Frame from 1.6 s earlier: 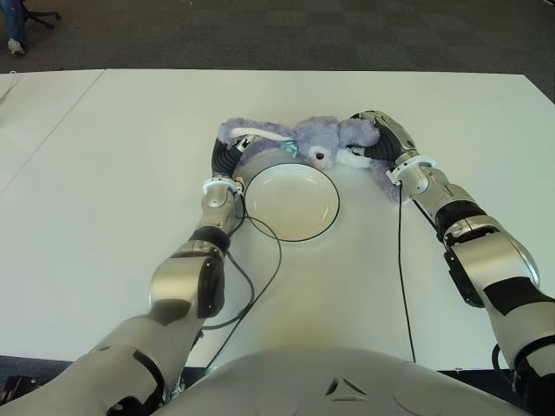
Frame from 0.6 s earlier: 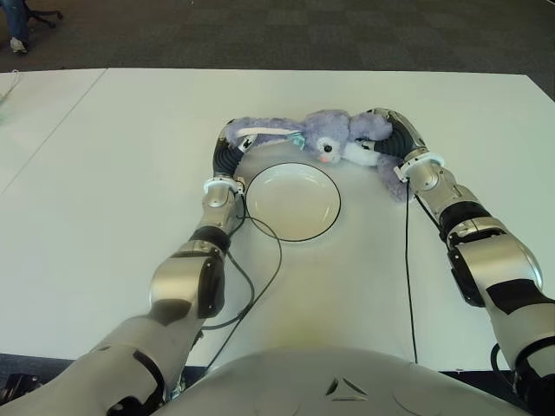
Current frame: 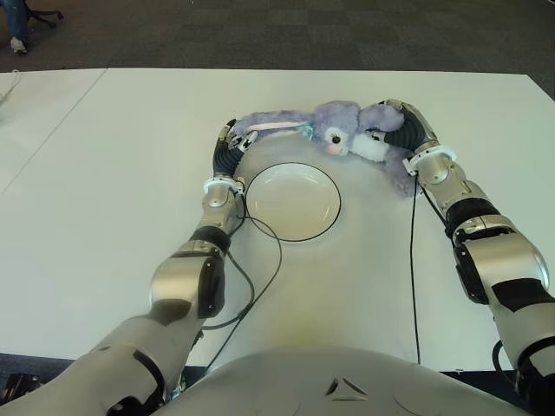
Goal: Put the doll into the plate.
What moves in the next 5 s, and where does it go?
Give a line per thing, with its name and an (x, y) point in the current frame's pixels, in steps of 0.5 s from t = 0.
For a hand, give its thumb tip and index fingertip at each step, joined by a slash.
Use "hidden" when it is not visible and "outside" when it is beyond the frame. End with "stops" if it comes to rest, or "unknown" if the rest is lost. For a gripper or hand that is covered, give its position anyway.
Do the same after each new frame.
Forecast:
purple plush rabbit doll: (347, 137) (353, 137) (359, 136) (362, 136) (362, 136) (362, 136) (362, 136) (363, 136) (367, 135) stops
right robot hand: (369, 133)/(378, 104) (379, 106)/(381, 85) (389, 80)/(384, 67) (390, 70)/(381, 62) (375, 84)/(368, 77) (361, 109)/(354, 92) (349, 152)/(341, 106) (350, 156)/(342, 114) (356, 154)/(349, 112) (363, 146)/(357, 98) (370, 133)/(364, 78)

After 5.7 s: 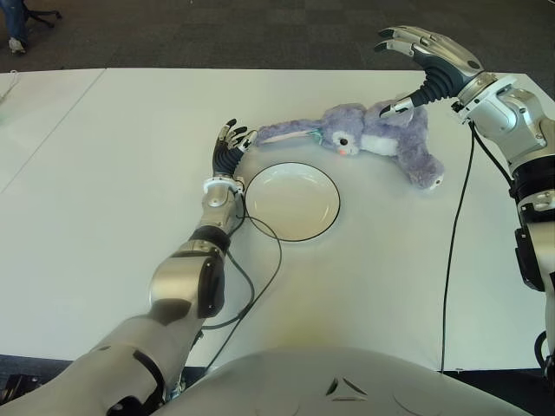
purple plush rabbit doll: (369, 136) (369, 136) (369, 136) (369, 136) (369, 135) (372, 134) (377, 132) (387, 132) stops
right robot hand: (380, 114)/(375, 49) (370, 124)/(366, 78) (360, 141)/(357, 102) (357, 148)/(357, 107) (356, 147)/(359, 107) (362, 142)/(365, 105) (372, 136)/(375, 104) (379, 135)/(385, 103) (380, 135)/(388, 103) (380, 132)/(392, 100) (381, 127)/(398, 95)

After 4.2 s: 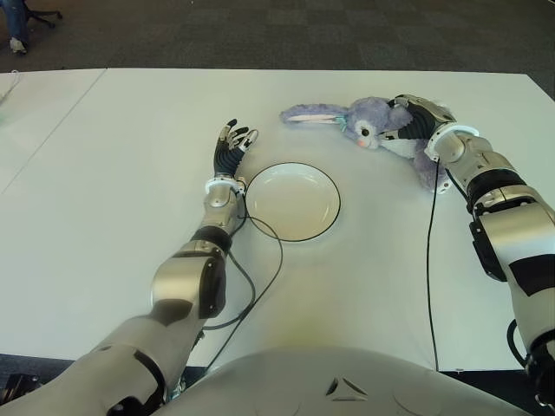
purple plush rabbit doll: (389, 132) (389, 132) (389, 132) (389, 131) (387, 131) (385, 133) (382, 135) stops
right robot hand: (380, 135)/(388, 103) (381, 130)/(394, 98) (382, 125)/(400, 92) (384, 122)/(405, 91) (381, 124)/(402, 96) (377, 131)/(396, 102) (371, 141)/(390, 108) (373, 146)/(386, 112) (371, 147)/(384, 113) (379, 145)/(384, 113) (380, 142)/(385, 111)

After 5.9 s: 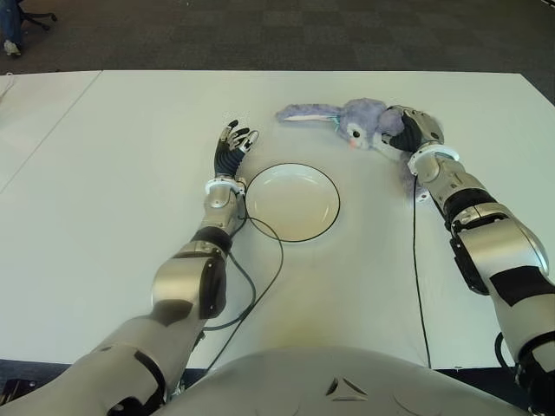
purple plush rabbit doll: (380, 134) (371, 130) (372, 130) (372, 130) (373, 129) (375, 128) (384, 125) (392, 122) stops
right robot hand: (382, 137)/(387, 109) (376, 108)/(375, 84) (376, 89)/(368, 73) (361, 99)/(356, 83) (353, 115)/(352, 100) (346, 131)/(349, 117) (352, 133)/(358, 108) (357, 136)/(366, 100) (362, 136)/(371, 95) (364, 124)/(375, 76) (351, 110)/(355, 39)

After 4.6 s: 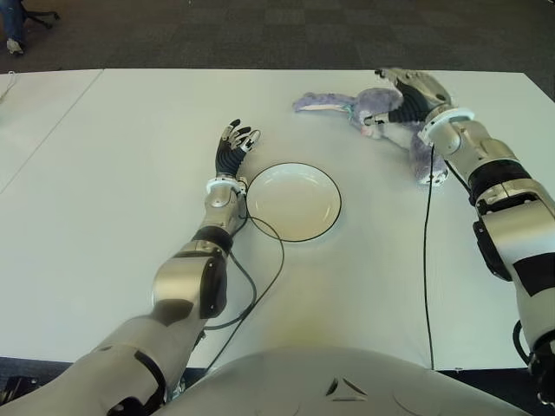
purple plush rabbit doll: (395, 122) (395, 122) (394, 121) (394, 121) (393, 121) (393, 121) (393, 121) (392, 121) (377, 127) (353, 131) (336, 137)
right robot hand: (364, 121)/(376, 72) (348, 107)/(350, 30) (343, 217)/(300, 145) (368, 172)/(333, 109) (381, 123)/(375, 66) (402, 103)/(418, 61) (420, 93)/(445, 57) (426, 107)/(444, 86) (387, 143)/(416, 114) (363, 147)/(387, 114) (349, 152)/(368, 115)

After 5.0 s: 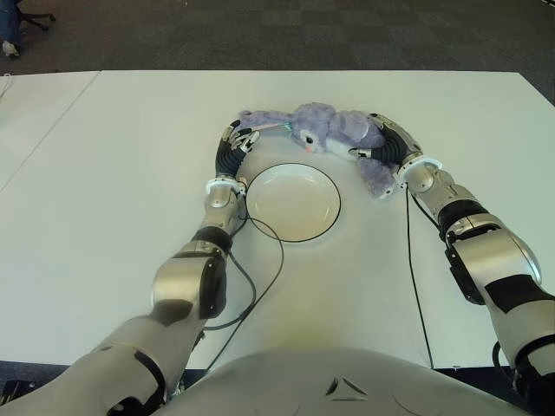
purple plush rabbit doll: (336, 137) (324, 144) (316, 148) (313, 149) (311, 149) (312, 140) (313, 137) (315, 135) stops
left robot hand: (258, 133)/(238, 122) (258, 133)/(238, 122) (258, 132)/(238, 121) (257, 132)/(237, 121) (257, 132)/(237, 121) (262, 137)/(234, 120) (265, 140)/(236, 120) (264, 137)/(235, 120) (264, 137)/(236, 120) (258, 127)/(237, 105) (248, 112)/(240, 81)
right robot hand: (349, 152)/(368, 115) (343, 159)/(356, 116) (337, 162)/(347, 121) (337, 164)/(342, 121) (336, 165)/(337, 121) (334, 153)/(330, 108) (332, 146)/(331, 105) (334, 115)/(336, 79) (344, 103)/(337, 76) (347, 101)/(337, 80) (344, 106)/(335, 88)

